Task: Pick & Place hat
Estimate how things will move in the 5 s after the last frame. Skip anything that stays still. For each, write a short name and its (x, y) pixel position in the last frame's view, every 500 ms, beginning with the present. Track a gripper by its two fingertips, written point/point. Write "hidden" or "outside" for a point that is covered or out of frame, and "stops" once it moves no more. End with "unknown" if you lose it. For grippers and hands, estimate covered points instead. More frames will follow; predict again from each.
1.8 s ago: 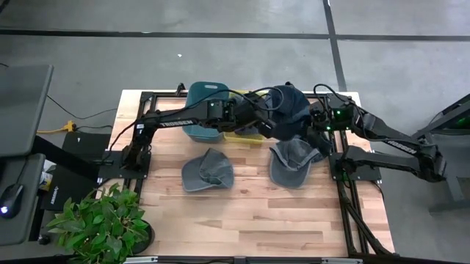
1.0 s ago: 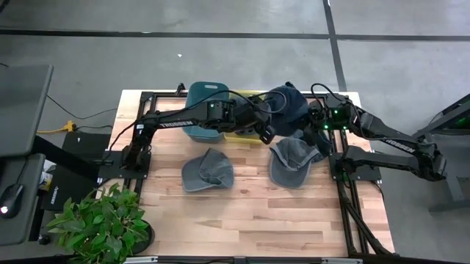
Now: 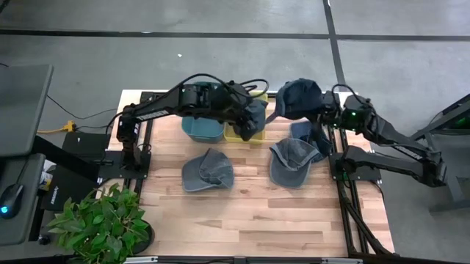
blue denim cap: (297, 100) (311, 108) (325, 120) (327, 127) (319, 123) (321, 121) (313, 116) (308, 114) (307, 102) (309, 91) (299, 71)
robot's left gripper: (251, 113)/(257, 121) (263, 104)/(267, 110) (277, 105)/(278, 109) (278, 107)/(279, 108) (279, 106)/(279, 106) (280, 100)/(281, 100) (280, 102)/(280, 101) (281, 100)/(281, 100) (282, 96)/(282, 96) (282, 94)/(282, 94) (274, 64)/(274, 64)
robot's right gripper: (298, 110)/(298, 110) (309, 106)/(309, 106) (323, 114)/(323, 113) (319, 108)/(319, 108) (310, 101)/(310, 101) (319, 100)/(319, 100) (309, 91)/(309, 91) (303, 91)/(303, 90) (302, 78)/(304, 72) (329, 49)/(342, 41) (336, 63)/(349, 60)

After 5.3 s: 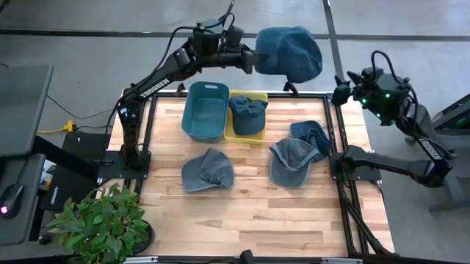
blue denim cap: (289, 54) (295, 47) (298, 45) (299, 45) (301, 50) (301, 52) (300, 56) (300, 62) (288, 79) (267, 87) (251, 92)
robot's left gripper: (268, 55)/(268, 55) (275, 52)/(275, 52) (275, 50)/(275, 50) (275, 51)/(275, 51) (276, 56)/(276, 56) (277, 58)/(277, 58) (278, 68)/(278, 68) (263, 65)/(262, 66) (256, 64)/(254, 65) (254, 83)/(249, 85) (257, 103)/(250, 106)
robot's right gripper: (332, 77)/(343, 73) (307, 85)/(309, 82) (304, 79)/(304, 76) (292, 73)/(294, 70) (295, 68)/(297, 61) (294, 65)/(295, 62) (293, 65)/(293, 65) (292, 70)/(292, 70) (282, 89)/(282, 89) (266, 96)/(266, 96) (250, 98)/(250, 98)

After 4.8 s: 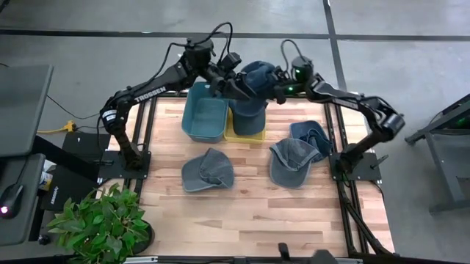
blue denim cap: (254, 87) (248, 101) (248, 106) (248, 107) (247, 108) (247, 110) stops
robot's left gripper: (256, 97)/(249, 100) (258, 107)/(251, 109) stops
robot's right gripper: (255, 94)/(255, 94) (244, 106)/(244, 106) (244, 110)/(244, 110) (244, 111)/(244, 111) (242, 110)/(245, 110) (242, 113)/(246, 113) (251, 111)/(256, 110) (260, 108)/(267, 108) (264, 103)/(272, 102) (272, 107)/(272, 107) (269, 110)/(269, 110)

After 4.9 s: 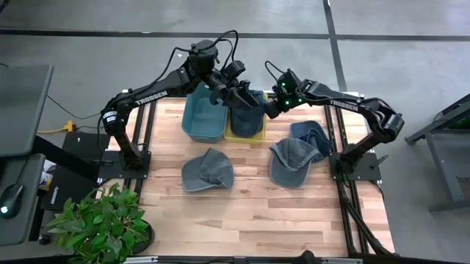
robot's right gripper: (269, 109)/(269, 109) (265, 105)/(265, 105) (257, 106)/(257, 106) (256, 110)/(256, 110) (257, 107)/(257, 107) (264, 101)/(264, 101) (261, 93)/(261, 93) (250, 100)/(250, 100) (249, 108)/(249, 108) (243, 103)/(243, 103) (247, 101)/(247, 101)

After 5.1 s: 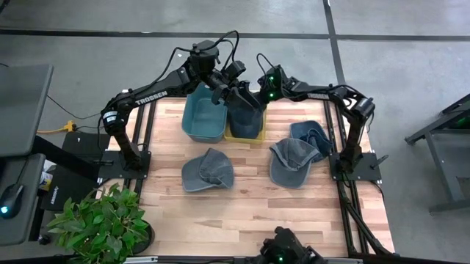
robot's right gripper: (248, 100)/(248, 100) (255, 91)/(255, 91) (266, 103)/(266, 103) (264, 103)/(264, 103) (260, 105)/(260, 105) (261, 106)/(261, 106) (263, 100)/(263, 100) (276, 101)/(280, 99) (286, 119)/(294, 115) (289, 132)/(299, 129) (286, 136)/(295, 133)

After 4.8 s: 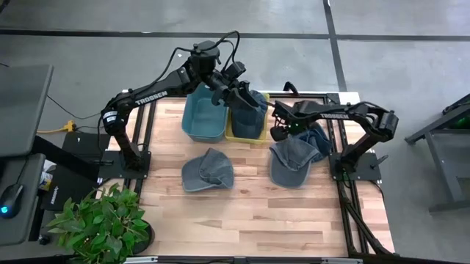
blue denim cap: (311, 140) (311, 140) (312, 138) (306, 131) (299, 122) (295, 120) (293, 118) (292, 121) (285, 114) (292, 101) (302, 90)
gray cap: (292, 162) (293, 162) (296, 160) (296, 153) (296, 142) (301, 143) (299, 141) (294, 147) (284, 151) (279, 151) (278, 150)
robot's right gripper: (283, 136)/(292, 133) (287, 134)/(296, 131) (291, 132)/(293, 131) (288, 125)/(288, 125) (283, 111)/(283, 111) (279, 109)/(279, 109) (278, 104)/(278, 103) (276, 109)/(277, 109) (275, 114)/(275, 114) (285, 107)/(286, 106) (300, 92)/(301, 92)

